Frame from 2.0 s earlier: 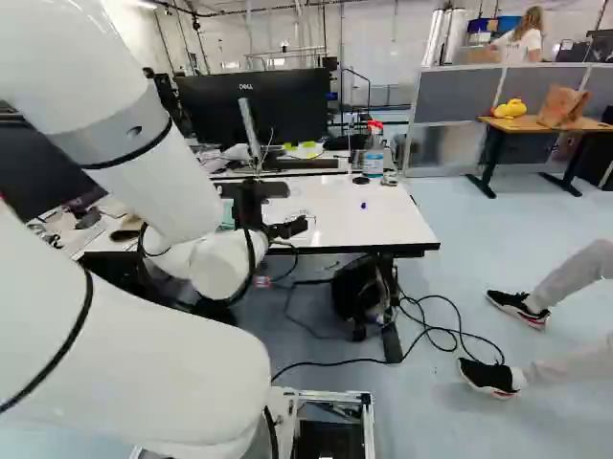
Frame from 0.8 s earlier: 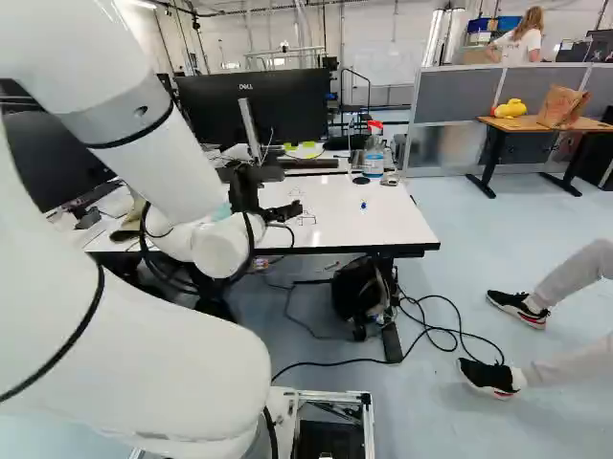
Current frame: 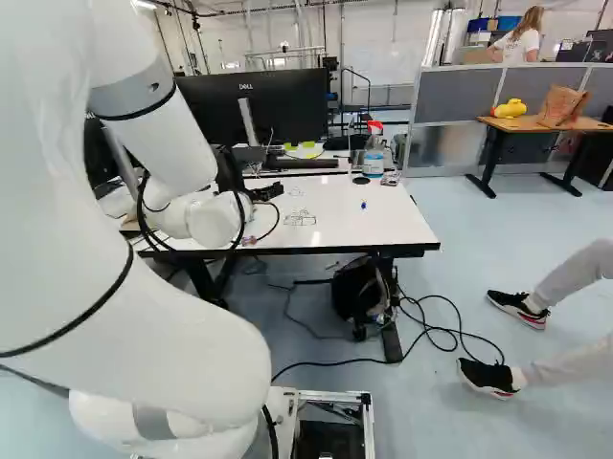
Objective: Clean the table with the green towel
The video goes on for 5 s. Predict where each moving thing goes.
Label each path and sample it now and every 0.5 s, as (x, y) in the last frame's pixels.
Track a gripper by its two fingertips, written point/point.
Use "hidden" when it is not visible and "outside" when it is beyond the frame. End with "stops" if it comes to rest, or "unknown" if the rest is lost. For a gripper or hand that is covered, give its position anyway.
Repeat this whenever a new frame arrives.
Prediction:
green towel: (233, 211) (233, 211) (233, 211) (233, 211) (233, 213) (234, 213) (235, 211) (240, 206) (250, 199) (266, 198) (281, 198)
robot's right gripper: (238, 190)/(279, 187) (227, 187)/(267, 183) (220, 194)/(258, 188) (216, 206)/(253, 201) (217, 220)/(253, 215) (222, 220)/(249, 216) (233, 218)/(239, 217) (239, 209)/(245, 209) (251, 200)/(257, 200) (264, 198)/(270, 198) (278, 198)/(284, 198)

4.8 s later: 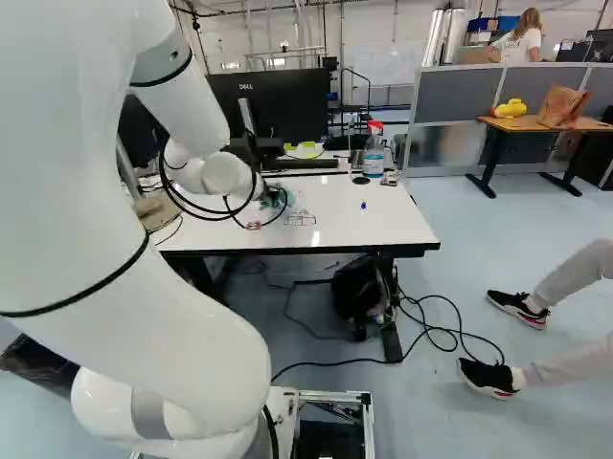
green towel: (275, 198) (289, 199) (300, 199) (307, 202) (307, 208) (307, 213) (306, 216) (306, 217) (306, 218) (314, 216) (323, 210)
robot's right gripper: (273, 198)/(279, 198) (287, 198)/(293, 198) (301, 198)/(307, 199) (304, 199)/(310, 200) (303, 207)/(310, 207) (302, 215)/(308, 215) (302, 218)/(308, 219) (302, 222)/(308, 223) (302, 222)/(308, 223) (312, 220)/(318, 221) (323, 214)/(329, 215)

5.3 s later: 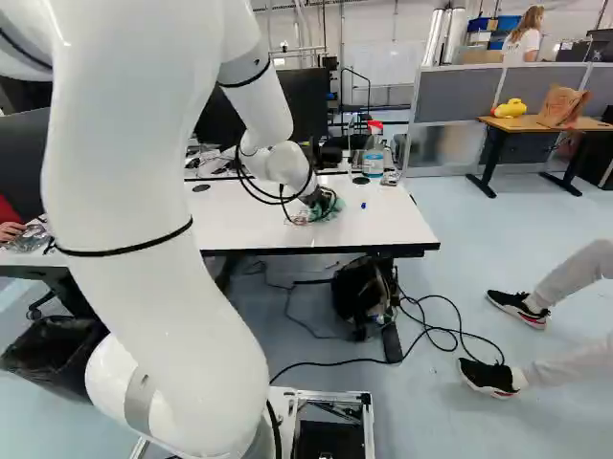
green towel: (325, 208) (319, 203) (312, 200) (301, 206) (291, 214) (290, 221) (300, 221) (312, 218) (320, 211) (323, 205) (318, 202)
robot's right gripper: (323, 210)/(329, 211) (318, 205)/(323, 205) (305, 205)/(310, 206) (294, 211)/(300, 211) (284, 218)/(290, 218) (285, 225)/(291, 225) (299, 225)/(305, 226) (314, 222)/(320, 223) (321, 214)/(327, 215) (322, 207)/(328, 208) (313, 204)/(318, 205)

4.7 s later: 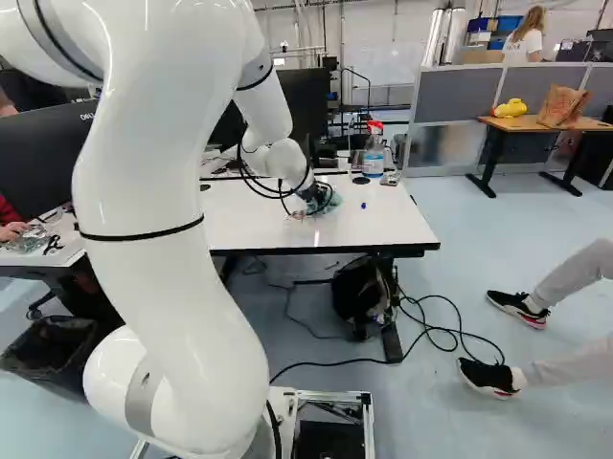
green towel: (323, 202) (313, 203) (304, 209) (297, 214) (293, 213) (283, 208) (267, 209) (258, 211) (259, 208) (270, 206) (283, 206)
robot's right gripper: (319, 205)/(325, 205) (307, 206)/(313, 207) (297, 212)/(303, 213) (289, 220)/(296, 220) (288, 216)/(294, 217) (275, 209)/(281, 209) (261, 211)/(267, 211) (250, 214)/(256, 214) (251, 212)/(258, 212) (265, 202)/(272, 202) (280, 201)/(286, 202)

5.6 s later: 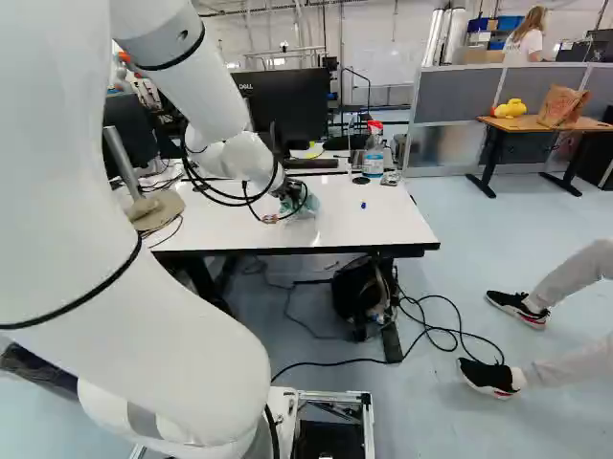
robot's right gripper: (295, 201)/(301, 202) (296, 210)/(302, 211) (297, 216)/(302, 217) (296, 222)/(302, 222) (300, 220)/(305, 221) (310, 213)/(316, 214) (308, 207)/(314, 208) (296, 210)/(302, 210) (288, 216)/(293, 217) (289, 223)/(295, 223) (303, 224)/(309, 225)

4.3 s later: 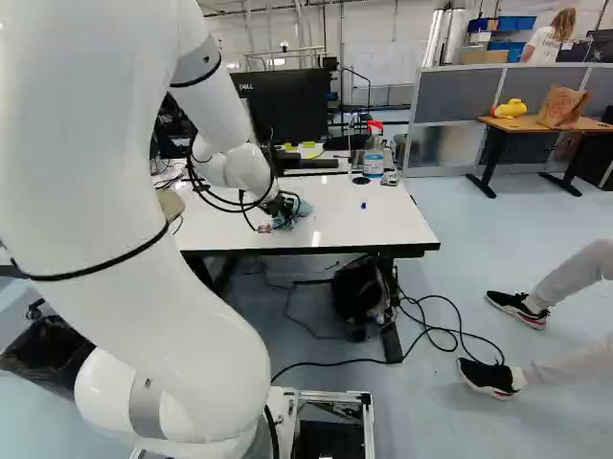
green towel: (292, 213) (301, 216) (313, 215) (320, 211) (318, 206) (314, 201) (304, 205) (298, 211) (301, 215) (306, 214) (303, 210)
robot's right gripper: (286, 221)/(292, 221) (298, 224)/(303, 225) (312, 224)/(318, 225) (320, 217)/(326, 218) (318, 210)/(323, 211) (308, 207)/(313, 208) (296, 211)/(302, 212) (291, 218)/(297, 219) (299, 223)/(305, 224) (306, 222)/(312, 223) (301, 212)/(307, 213)

